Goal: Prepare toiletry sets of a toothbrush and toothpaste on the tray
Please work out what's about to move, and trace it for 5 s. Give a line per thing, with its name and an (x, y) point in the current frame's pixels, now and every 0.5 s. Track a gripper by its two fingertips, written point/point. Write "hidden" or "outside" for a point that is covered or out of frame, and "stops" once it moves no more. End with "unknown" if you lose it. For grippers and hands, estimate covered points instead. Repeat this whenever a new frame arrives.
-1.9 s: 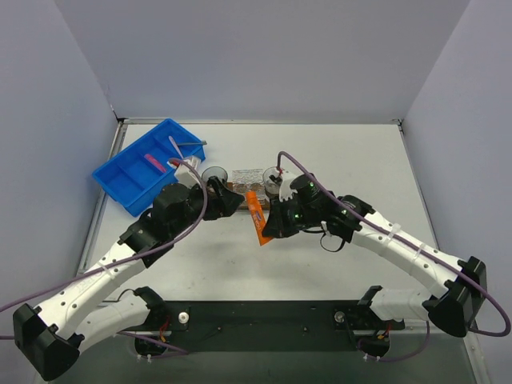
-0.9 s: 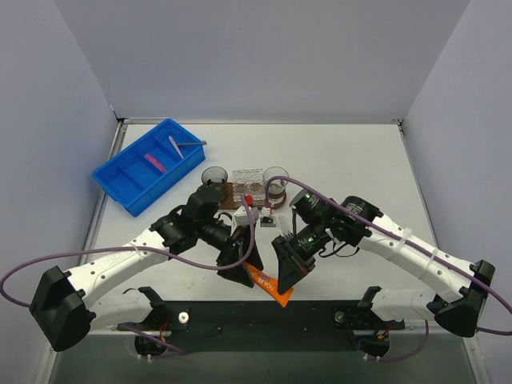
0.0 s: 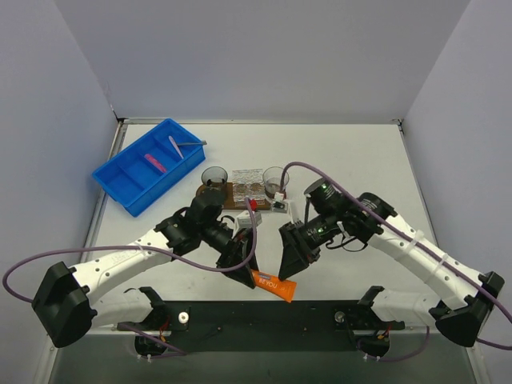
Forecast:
orange toothpaste tube: (271, 284) (267, 252) (264, 230) (264, 228) (267, 226) (282, 193) (266, 174) (257, 165) stops
robot's left gripper: (260, 281)/(256, 286) (259, 252)/(260, 259) (254, 233)/(255, 239) (254, 232)/(255, 238) (250, 222)/(254, 237) (197, 178)/(214, 185) (182, 189)/(201, 192) (183, 190)/(202, 194) stops
robot's right gripper: (280, 278)/(283, 275) (279, 244)/(288, 238) (274, 230)/(279, 226) (277, 228)/(278, 227) (281, 226)/(282, 226) (297, 193)/(299, 192) (268, 172)/(270, 171) (260, 164)/(263, 163) (259, 163)/(262, 161) (259, 164)/(262, 163) (258, 167)/(260, 166)

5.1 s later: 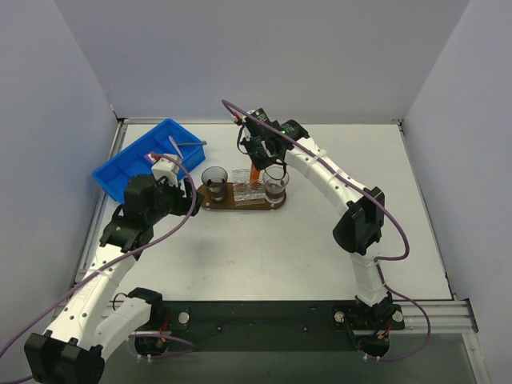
robot's left gripper: (184, 192)/(203, 196) (185, 192)/(204, 196) (185, 192)/(204, 196) (185, 193)/(204, 197) (185, 194)/(204, 198) (181, 193)/(199, 196) (165, 178)/(182, 176) (159, 145)/(168, 139) (149, 162)/(156, 157) (152, 158)/(158, 156) (153, 155)/(157, 153)
robot's right gripper: (258, 167)/(260, 166) (258, 170)/(260, 169) (257, 170)/(260, 169) (256, 171)/(261, 168) (249, 174)/(265, 165) (246, 165)/(263, 158) (278, 152)/(294, 148) (303, 159)/(315, 161) (323, 166)/(336, 168) (320, 163)/(332, 164) (321, 161)/(333, 162)

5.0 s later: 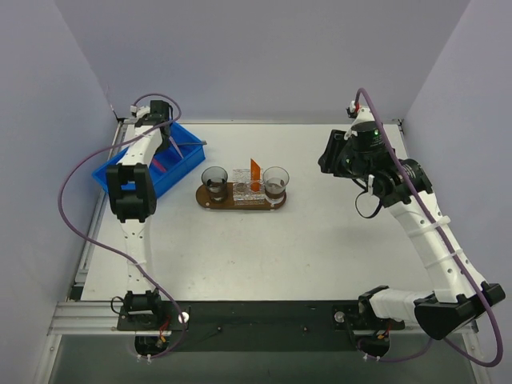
pink toothpaste tube: (155, 163) (154, 164) (151, 168) (147, 170) (147, 170) (147, 170) (148, 170) (149, 170) (150, 170) (149, 168) (157, 156)
blue plastic bin: (149, 166) (148, 167) (143, 170) (140, 173) stops
pale pink toothbrush: (176, 147) (175, 148) (171, 151) stops
grey toothbrush: (191, 144) (190, 145) (186, 147) (182, 150) stops
robot's left gripper: (153, 155)/(158, 153) (151, 161)/(156, 159) (146, 166)/(152, 161) (145, 168)/(146, 167) (153, 171)/(154, 170) (150, 168)/(152, 166) (143, 169)/(148, 165) (144, 172)/(149, 168) (147, 171)/(147, 170) (145, 166)/(145, 166) (134, 145)/(134, 145)
robot's right gripper: (321, 161)/(333, 162) (323, 161)/(336, 162) (323, 161)/(338, 163) (323, 161)/(338, 163) (323, 161)/(339, 163) (323, 161)/(339, 163) (323, 161)/(340, 163) (322, 162)/(340, 165) (323, 163)/(341, 165) (323, 163)/(341, 165) (327, 158)/(345, 160)

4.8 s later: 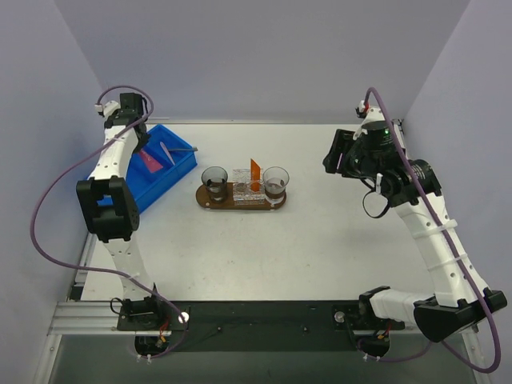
pink toothpaste tube: (147, 158) (177, 150) (216, 159) (245, 169) (251, 168) (254, 171) (271, 180) (280, 212) (275, 226) (271, 232) (267, 235)
robot's left gripper: (137, 149)/(137, 149) (143, 141)/(143, 140) (217, 153)/(217, 152) (237, 159)/(237, 159) (243, 159)/(243, 158) (244, 167)/(250, 158) (227, 151)/(241, 143) (275, 185)/(279, 189) (285, 211)/(283, 213) (281, 224)/(279, 225) (281, 237)/(278, 238)
robot's right gripper: (325, 161)/(344, 163) (315, 146)/(333, 149) (270, 164)/(285, 168) (262, 178)/(274, 181) (258, 182)/(266, 183) (260, 184)/(262, 184) (278, 189)/(280, 189) (292, 224)/(294, 224) (288, 235)/(290, 235) (286, 236)/(288, 237) (285, 236)/(286, 237)

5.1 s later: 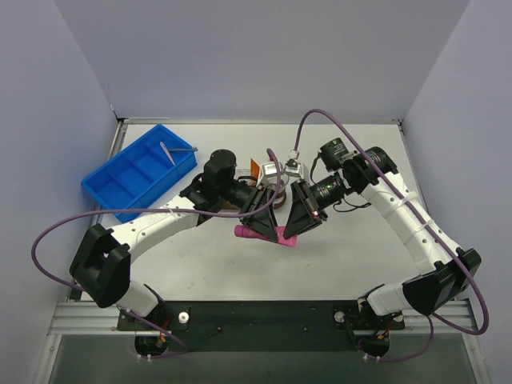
pink toothpaste tube: (266, 235) (263, 220) (260, 196) (258, 188) (256, 188) (256, 187) (263, 183) (259, 173) (246, 163) stops
robot's left gripper: (280, 239)/(278, 240) (281, 237)/(280, 237) (273, 190)/(273, 191) (271, 183)/(271, 184) (270, 183)/(270, 184) (270, 183)/(270, 184) (230, 165)/(241, 164) (194, 167)/(215, 163) (186, 170)/(210, 170) (182, 171)/(207, 171) (182, 171)/(206, 171)
robot's right gripper: (284, 236)/(285, 236) (284, 225)/(290, 227) (290, 186)/(299, 190) (280, 169)/(285, 172) (273, 176)/(275, 178) (273, 177)/(275, 178) (280, 173)/(282, 174) (264, 164)/(266, 163) (250, 159)/(252, 158) (247, 159)/(250, 158) (245, 159)/(247, 158)

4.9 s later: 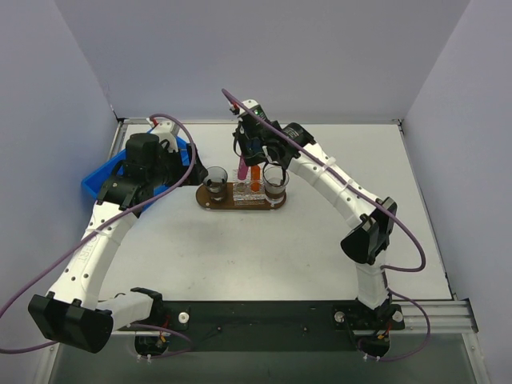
pink toothpaste tube: (244, 164) (244, 165) (244, 167) (244, 168) (243, 169) (243, 172) stops
robot's left gripper: (182, 172)/(206, 172) (181, 171)/(205, 171) (180, 171)/(205, 171) (179, 171)/(204, 171) (179, 171)/(204, 171) (179, 171)/(204, 171) (180, 172)/(204, 171) (180, 172)/(204, 171) (177, 171)/(201, 168) (182, 149)/(200, 145) (186, 146)/(201, 144)
robot's right gripper: (245, 159)/(247, 158) (246, 159)/(248, 158) (245, 161)/(247, 160) (244, 162)/(247, 161) (244, 163)/(246, 162) (243, 167)/(245, 166) (242, 169)/(246, 167) (237, 171)/(250, 165) (243, 150)/(257, 145) (289, 133)/(305, 131) (302, 130)/(318, 130)

